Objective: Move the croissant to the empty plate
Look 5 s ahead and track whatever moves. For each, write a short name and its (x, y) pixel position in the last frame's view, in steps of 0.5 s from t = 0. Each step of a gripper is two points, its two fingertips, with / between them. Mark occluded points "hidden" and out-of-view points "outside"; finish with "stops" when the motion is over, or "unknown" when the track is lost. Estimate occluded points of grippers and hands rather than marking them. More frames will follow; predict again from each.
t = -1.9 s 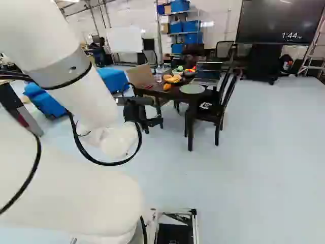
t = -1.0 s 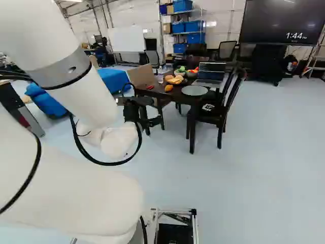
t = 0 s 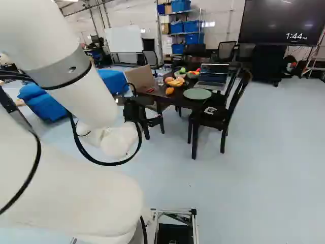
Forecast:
golden croissant: (170, 91) (171, 93) (173, 96) (167, 99) (160, 103) (160, 106) (160, 110) (162, 113) (158, 115) (158, 118) (158, 119)

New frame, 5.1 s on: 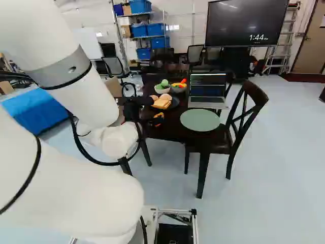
black robot gripper: (153, 103)/(162, 119) (153, 103)/(162, 119) (153, 103)/(162, 119) (153, 103)/(162, 119) (152, 101)/(162, 116) (148, 97)/(164, 110) (144, 98)/(164, 107) (142, 103)/(165, 108) (142, 110)/(166, 109) (143, 112)/(166, 112) (145, 117)/(167, 117)

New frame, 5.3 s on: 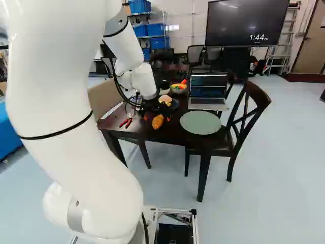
golden croissant: (158, 122) (158, 122) (158, 122) (158, 122) (158, 121) (158, 119) (161, 114) (168, 108) (175, 104) (184, 105) (192, 106)
black robot gripper: (146, 120)/(168, 120) (146, 120)/(168, 121) (148, 121)/(166, 121) (151, 121)/(164, 121) (152, 121)/(163, 121) (152, 118)/(163, 118) (155, 113)/(166, 113) (163, 107)/(173, 107) (170, 103)/(181, 103) (178, 103)/(189, 104) (187, 104)/(198, 107)

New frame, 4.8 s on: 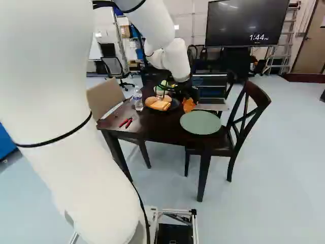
golden croissant: (188, 105) (196, 110) (199, 115) (199, 120) (201, 123) stops
black robot gripper: (183, 104)/(194, 105) (191, 107)/(202, 110) (194, 112)/(205, 116) (192, 116)/(206, 120) (189, 114)/(210, 120) (186, 110)/(210, 116) (180, 107)/(204, 112) (171, 106)/(196, 110) (161, 106)/(187, 110) (153, 106)/(178, 109) (146, 107)/(172, 109)

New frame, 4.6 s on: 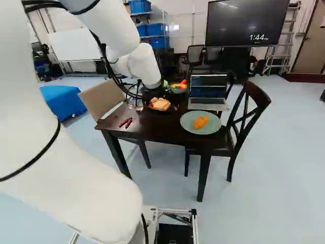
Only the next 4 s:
black robot gripper: (151, 106)/(176, 109) (145, 107)/(171, 109) (139, 108)/(166, 109) (138, 109)/(164, 109) (139, 112)/(164, 110) (138, 112)/(164, 111) (139, 108)/(161, 112) (143, 105)/(161, 113) (148, 103)/(162, 115)

